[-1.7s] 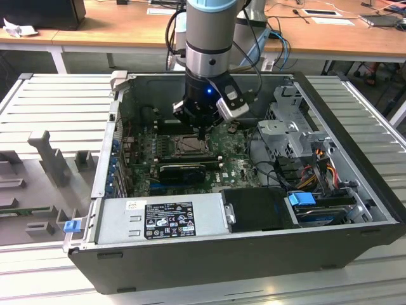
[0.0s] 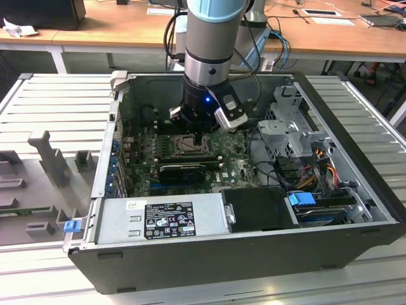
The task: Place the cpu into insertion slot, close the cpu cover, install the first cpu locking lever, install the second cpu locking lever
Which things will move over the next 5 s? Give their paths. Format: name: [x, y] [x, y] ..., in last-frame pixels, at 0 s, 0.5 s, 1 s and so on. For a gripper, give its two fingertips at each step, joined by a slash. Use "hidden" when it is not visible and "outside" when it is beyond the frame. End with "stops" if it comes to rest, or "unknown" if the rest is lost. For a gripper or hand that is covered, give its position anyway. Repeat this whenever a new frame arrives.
gripper: [197, 143]/[197, 143] [194, 146]/[194, 146] [190, 148]/[190, 148] [186, 150]/[186, 150] [184, 152]/[184, 152] [183, 151]/[183, 151] [181, 152]/[181, 152] [180, 152]/[180, 152] [178, 153]/[178, 153] stops

